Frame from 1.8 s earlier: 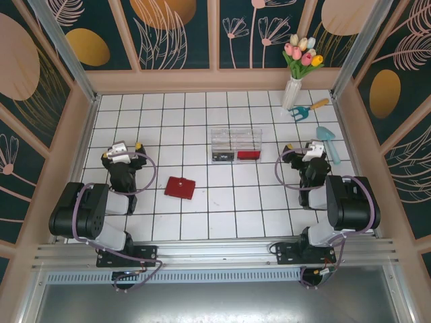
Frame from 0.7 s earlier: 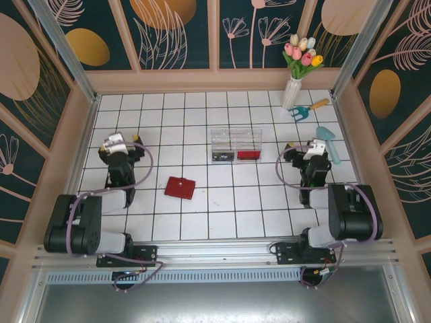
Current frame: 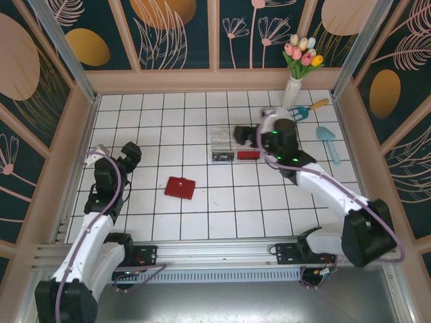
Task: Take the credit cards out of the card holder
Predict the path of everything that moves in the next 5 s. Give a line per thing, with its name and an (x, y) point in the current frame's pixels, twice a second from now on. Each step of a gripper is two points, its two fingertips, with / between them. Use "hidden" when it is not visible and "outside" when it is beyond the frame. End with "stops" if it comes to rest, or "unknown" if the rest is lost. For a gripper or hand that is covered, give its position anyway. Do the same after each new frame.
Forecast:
red card holder: (180, 188) (180, 188) (192, 194) (204, 201) (206, 203) (206, 203) (206, 203) (206, 203) (207, 204) (210, 204) (220, 198)
robot's left gripper: (117, 160)/(131, 144) (114, 169)/(128, 151) (120, 169)/(133, 153) (138, 169)/(148, 160) (164, 189)/(173, 181) (162, 189)/(172, 180) (162, 189)/(172, 180) (163, 190)/(173, 181) (191, 192)/(192, 191) (197, 197)/(197, 196) (198, 197)/(199, 197)
robot's right gripper: (237, 123)/(257, 120) (163, 169)/(182, 156) (167, 173)/(183, 163) (200, 180)/(216, 173) (195, 191)/(207, 183) (200, 199)/(208, 192) (201, 198)/(207, 193) (204, 194)/(204, 194) (205, 194)/(205, 194) (206, 194)/(206, 194) (218, 184)/(218, 184)

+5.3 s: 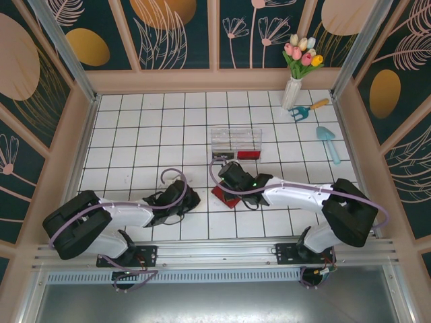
red card holder: (228, 193) (224, 198) (226, 199) (233, 195) (232, 194) (228, 191) (232, 189) (238, 188) (240, 186) (239, 188) (237, 188)
robot's left gripper: (198, 197)/(199, 197) (209, 189)/(210, 188) (218, 198)/(218, 198) (225, 195)/(225, 195) (225, 195)/(225, 194) (204, 178)/(214, 174) (202, 188)/(211, 186) (215, 188)/(223, 187) (223, 186)/(231, 185) stops
robot's right gripper: (226, 182)/(226, 182) (222, 187)/(222, 187) (222, 188)/(222, 188) (232, 184)/(233, 184) (242, 180)/(242, 180) (230, 174)/(230, 174) (237, 166)/(237, 166) (269, 181)/(270, 181) (260, 175)/(272, 177) (259, 181)/(266, 181) (258, 181)/(265, 182)

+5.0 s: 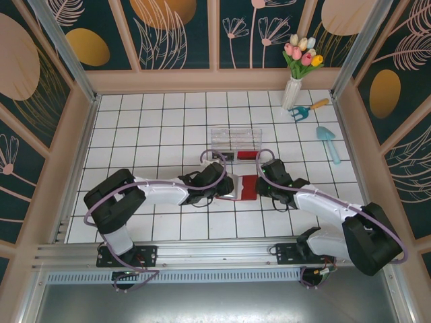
robot's left gripper: (223, 185)/(231, 183) (220, 187)/(229, 185) (234, 185)/(242, 184) (243, 186)/(251, 185) (226, 182)/(233, 182) (219, 192)/(223, 192) (220, 192)/(224, 192) (222, 193)/(225, 193) (220, 190)/(224, 190) (219, 187)/(222, 186) (228, 187)/(230, 187)
robot's right gripper: (258, 181)/(265, 182) (259, 184)/(262, 184) (259, 185)/(261, 185) (259, 177)/(267, 178) (250, 178)/(257, 179) (244, 182)/(252, 183) (247, 184)/(254, 185) (243, 183)/(251, 184) (231, 179)/(238, 180) (229, 177)/(235, 178) (238, 182)/(242, 183)

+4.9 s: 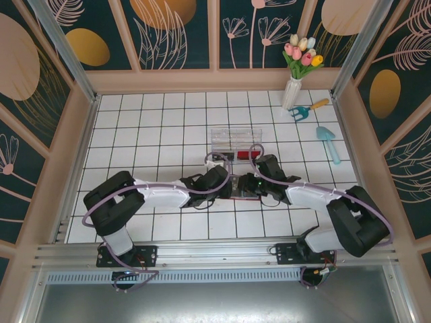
black credit card: (234, 186) (236, 186) (237, 186) (240, 186) (244, 184) (249, 181) (236, 167) (222, 158) hidden hidden hidden
robot's left gripper: (228, 185)/(231, 185) (227, 188)/(229, 188) (227, 188)/(228, 188) (227, 188)/(228, 188) (227, 188)/(227, 188) (225, 187)/(226, 187) (201, 166)/(218, 161) (163, 164)/(183, 156) (155, 171)/(175, 165) stops
robot's right gripper: (238, 180)/(242, 181) (236, 183)/(239, 184) (239, 183)/(243, 184) (239, 183)/(239, 183) (247, 182)/(247, 182) (253, 176)/(253, 176) (242, 162)/(242, 162) (225, 149)/(225, 149) (224, 153)/(224, 153) (222, 151)/(222, 151) (224, 149)/(224, 149)

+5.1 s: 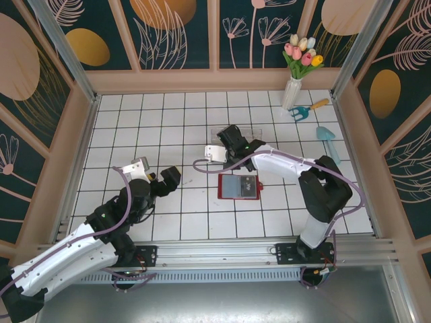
robot's left gripper: (155, 173)/(175, 166) (155, 173)/(175, 166) (156, 174)/(175, 167) (156, 174)/(176, 168) (161, 174)/(181, 169) (195, 179)/(207, 176) (228, 181)/(234, 179) (236, 185)/(241, 183) (240, 184)/(243, 183) (242, 183)/(244, 183) (243, 184)/(244, 184)
robot's right gripper: (224, 151)/(224, 151) (223, 152)/(223, 152) (223, 149)/(223, 145) (224, 146)/(225, 142) (224, 137)/(226, 133) (246, 145)/(246, 145) (252, 181)/(252, 181) (253, 184)/(254, 184) (252, 182)/(252, 182) (254, 185)/(254, 185) (254, 186)/(254, 186)

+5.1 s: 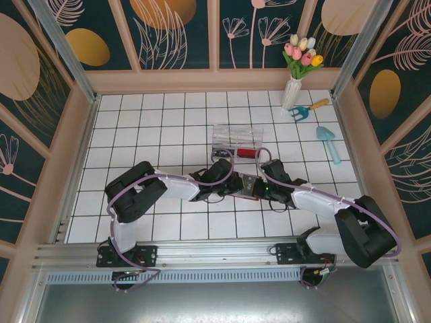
black credit card: (248, 185) (244, 184) (238, 183) (238, 183) (234, 178) (229, 168) (224, 158) hidden hidden hidden hidden
robot's left gripper: (243, 184)/(244, 184) (238, 181)/(239, 181) (237, 181)/(241, 180) (240, 184)/(241, 184) (234, 179)/(234, 179) (226, 147)/(227, 147) (223, 144)/(223, 144) (223, 149)/(223, 150) (224, 153)/(224, 153) (222, 154)/(222, 155) (224, 152)/(224, 152)
robot's right gripper: (254, 186)/(254, 186) (254, 186)/(254, 186) (256, 185)/(256, 185) (256, 185)/(256, 185) (257, 186)/(257, 186) (254, 174)/(262, 175) (256, 163)/(277, 164) (259, 162)/(280, 163) (260, 163)/(281, 164) stops

